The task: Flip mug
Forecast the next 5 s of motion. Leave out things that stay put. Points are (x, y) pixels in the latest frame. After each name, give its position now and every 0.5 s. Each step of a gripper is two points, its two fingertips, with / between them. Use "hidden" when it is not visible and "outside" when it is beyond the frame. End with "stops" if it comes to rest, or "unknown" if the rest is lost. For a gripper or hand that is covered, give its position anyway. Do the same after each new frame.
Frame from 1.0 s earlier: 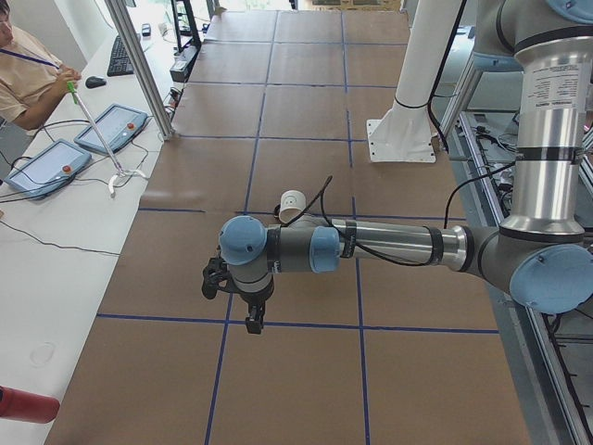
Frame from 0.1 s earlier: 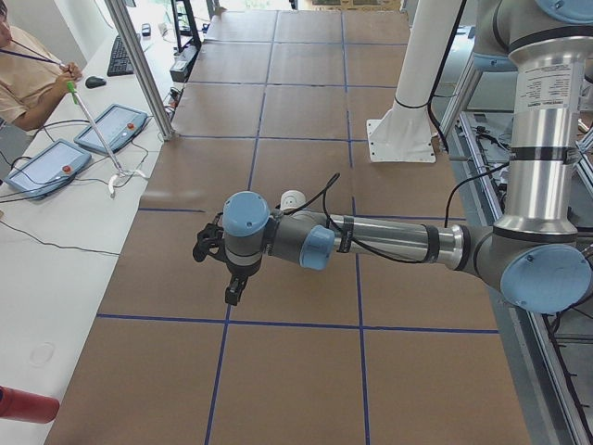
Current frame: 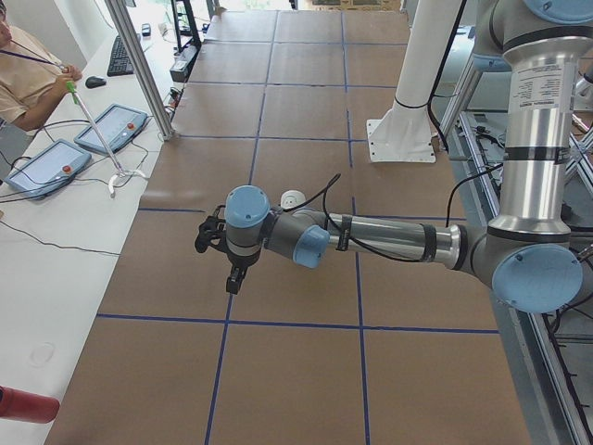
white mug with black handle: (292, 206) hidden hidden (292, 206) (292, 206) (295, 204) (292, 187) (287, 164) (288, 150) (289, 136) (289, 128)
robot gripper: (232, 294)/(233, 289) (249, 266)/(251, 262) (266, 240)/(269, 236) (279, 231)/(281, 225) (288, 224)/(289, 217) (296, 213)/(296, 206) (292, 193)/(292, 186) (286, 169)/(286, 163) (286, 150)/(287, 144) (286, 131)/(288, 126) (287, 119)/(289, 114)

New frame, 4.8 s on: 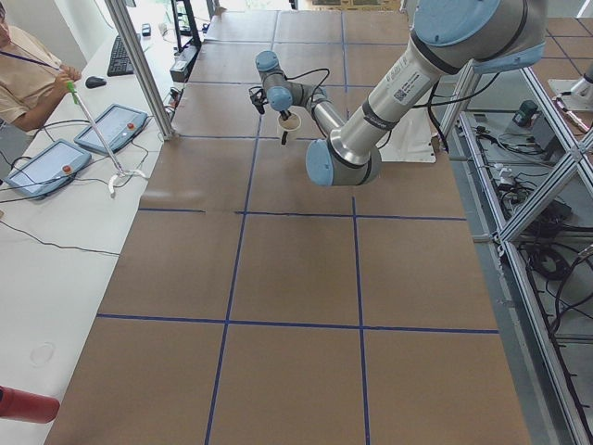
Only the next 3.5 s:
robot gripper: (286, 120)/(288, 115) (289, 119)/(291, 114) (289, 120)/(291, 115) (272, 153)/(273, 147) (254, 185)/(255, 180) (248, 267)/(248, 262) (245, 336)/(247, 331) (253, 343)/(254, 338)

